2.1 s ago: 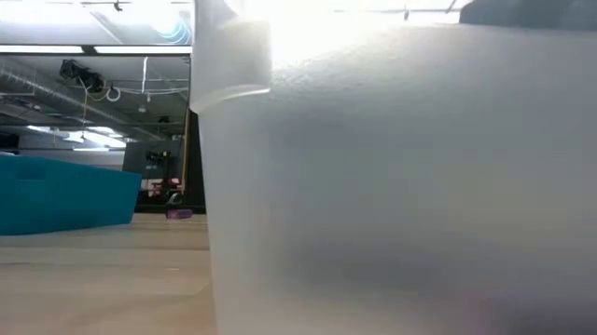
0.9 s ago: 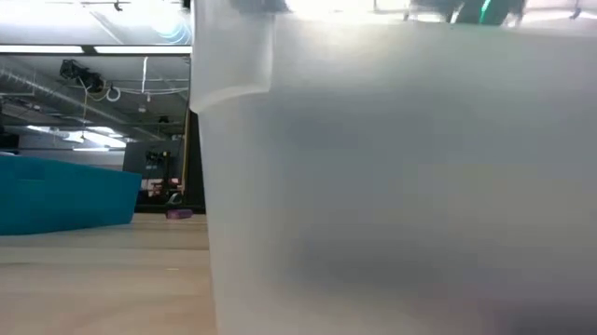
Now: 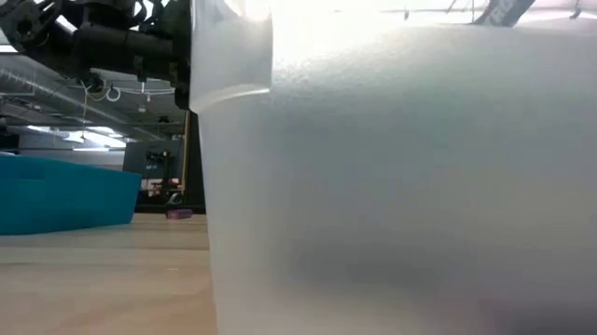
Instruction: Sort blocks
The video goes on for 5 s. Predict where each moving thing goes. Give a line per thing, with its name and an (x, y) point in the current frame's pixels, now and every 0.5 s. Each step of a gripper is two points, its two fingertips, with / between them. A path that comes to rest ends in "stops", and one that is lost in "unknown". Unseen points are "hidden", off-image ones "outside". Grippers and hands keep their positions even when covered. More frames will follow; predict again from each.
left gripper: (303, 107)/(298, 112) (298, 102)/(294, 107) (298, 102)/(294, 107) (295, 126)/(286, 130) (283, 156)/(270, 159) (265, 170)/(249, 173) (237, 183)/(218, 185) (210, 193)/(185, 193) (196, 195)/(165, 192) (214, 184)/(190, 182) (233, 172)/(214, 173)

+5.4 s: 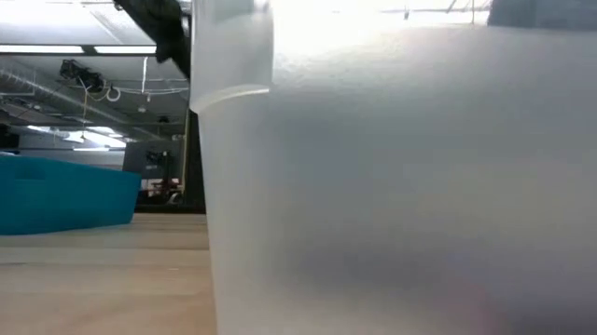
left gripper: (247, 163)/(233, 166) (319, 140)/(301, 142) (394, 175)/(366, 177) (438, 228)/(401, 228) outside outside outside outside outside outside outside

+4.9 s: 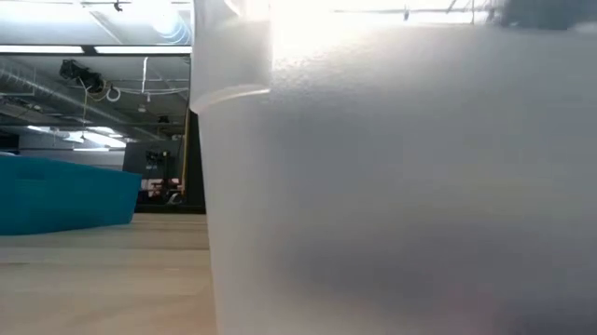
long green block: hidden hidden (128, 44) (56, 81) hidden hidden hidden hidden hidden hidden hidden
right gripper: outside outside (117, 41)/(140, 57) (40, 73)/(67, 90) outside outside outside outside outside outside outside

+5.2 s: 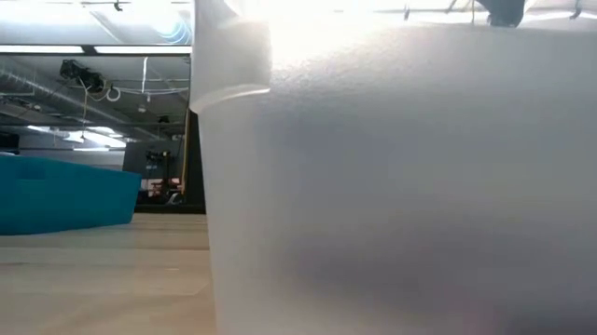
left gripper: outside (111, 78)/(95, 73) (79, 123)/(54, 118) (61, 114)/(26, 120) outside outside outside outside outside outside outside

